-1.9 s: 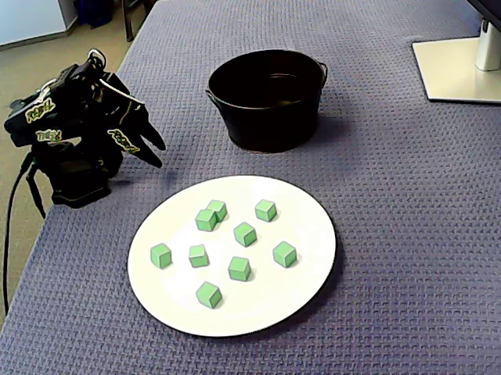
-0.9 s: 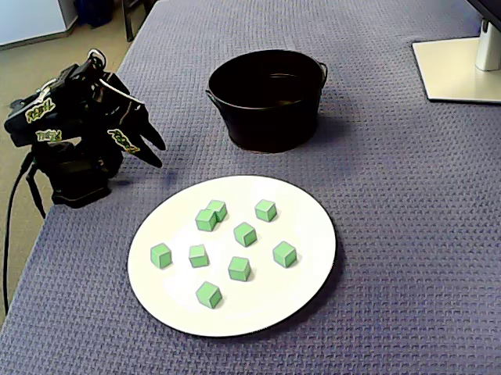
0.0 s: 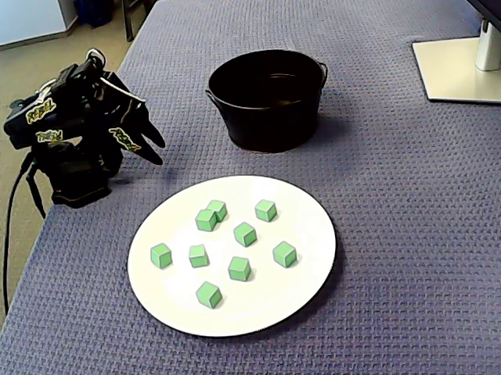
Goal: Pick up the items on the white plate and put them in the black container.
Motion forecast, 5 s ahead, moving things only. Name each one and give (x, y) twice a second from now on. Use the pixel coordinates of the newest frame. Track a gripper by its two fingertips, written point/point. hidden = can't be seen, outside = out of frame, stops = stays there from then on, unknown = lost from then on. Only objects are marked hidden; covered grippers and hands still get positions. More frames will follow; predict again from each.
green cube: (217, 210) (217, 210) (217, 210) (217, 210) (217, 210) (215, 210) (213, 199) (210, 172) (231, 56) (251, 81) (260, 94)
gripper: (153, 173)/(157, 164) (150, 168)/(156, 158) (160, 165)/(173, 159) (171, 196)/(196, 202) (195, 205)/(217, 212) (201, 210)/(215, 214) (201, 212)/(206, 214) (200, 195)/(202, 195) (227, 57)/(229, 54) (244, 92)/(246, 91) (239, 85)/(252, 75)

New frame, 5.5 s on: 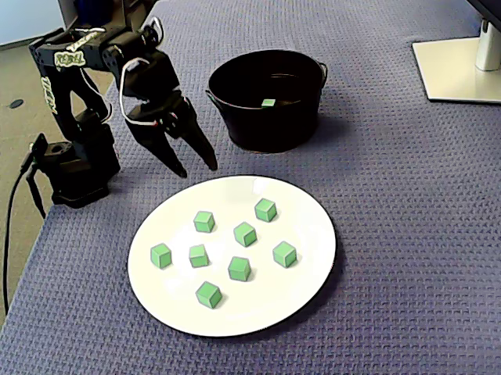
green cube: (204, 222) (204, 222) (204, 222) (207, 203) (238, 116) (254, 96) hidden hidden hidden hidden hidden
gripper: (185, 179)/(199, 178) (186, 217)/(201, 219) (189, 225)/(199, 227) (190, 212)/(193, 212) (241, 54)/(243, 52) (249, 102)/(253, 99) (225, 75)/(268, 38) (129, 175)/(191, 182) (130, 247)/(160, 273) (146, 252)/(157, 260) (148, 252)/(151, 254)

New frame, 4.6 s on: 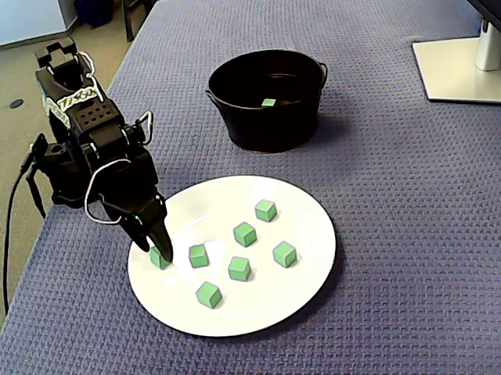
green cube: (161, 255) (158, 253) (192, 161) (252, 93) hidden hidden hidden hidden hidden hidden hidden
green cube: (199, 256) (199, 256) (199, 256) (199, 256) (199, 256) (199, 256) (199, 256) (198, 255) (197, 252) (196, 249) (213, 208)
gripper: (147, 252)/(156, 259) (149, 252)/(151, 254) (188, 157)/(191, 157) (259, 79)/(261, 77) (251, 91)/(274, 77) (195, 167)/(228, 155) (157, 258)/(186, 254) (180, 262)/(203, 258) (185, 275)/(203, 271) (188, 269)/(191, 268) (212, 105)/(215, 103)

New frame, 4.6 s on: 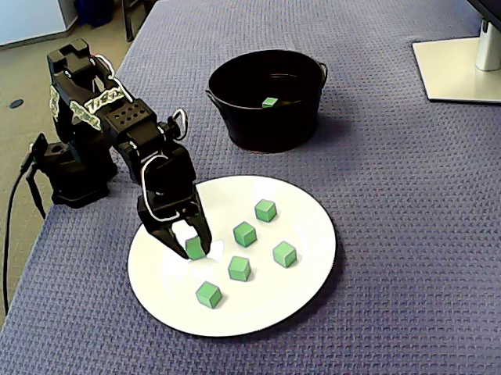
green cube: (196, 248) (217, 198) (238, 149) (255, 109) hidden hidden hidden hidden hidden hidden hidden
green cube: (265, 210) (265, 210) (265, 210) (265, 210) (265, 210) (265, 210) (265, 210) (264, 210) (260, 191) (257, 102) (250, 52)
gripper: (187, 262)/(190, 262) (224, 54)/(226, 51) (247, 101)/(249, 100) (247, 108)/(263, 96) (215, 89)/(236, 76) (215, 184)/(238, 193) (242, 198)/(267, 207) (252, 211)/(271, 218) (252, 205)/(255, 206) (253, 68)/(255, 66) (246, 82)/(247, 80)

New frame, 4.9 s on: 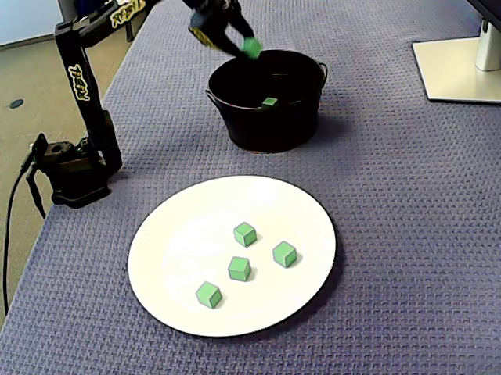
green cube: (250, 48) (250, 68) (249, 87) (249, 106) stops
gripper: (248, 62)/(249, 60) (243, 95)/(257, 81) (215, 79)/(239, 57) (195, 212)/(209, 228) (223, 227)/(239, 242) (236, 227)/(244, 233) (237, 221)/(237, 221) (228, 227)/(243, 239) (221, 232)/(231, 241) (222, 233)/(225, 236) (229, 231)/(235, 235)

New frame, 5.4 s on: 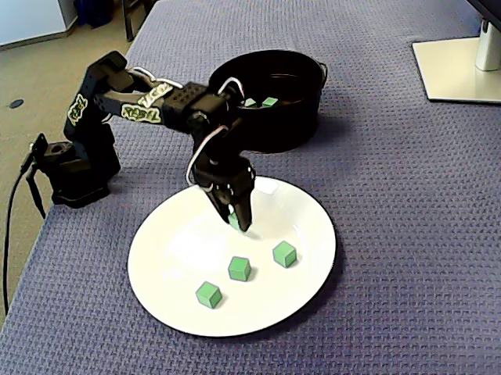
green cube: (238, 220) (251, 160) (264, 99) (259, 105) stops
green cube: (240, 269) (240, 269) (240, 269) (240, 269) (240, 269) (240, 269) (240, 228) (240, 125) (241, 22) (263, 74) (286, 104)
gripper: (228, 224)/(229, 226) (245, 32)/(247, 30) (255, 99)/(262, 93) (229, 64)/(256, 43) (202, 214)/(232, 213) (213, 260)/(244, 266) (217, 273)/(231, 276) (213, 268)/(216, 269) (238, 15)/(240, 12) (257, 89)/(259, 87) (253, 75)/(274, 56)

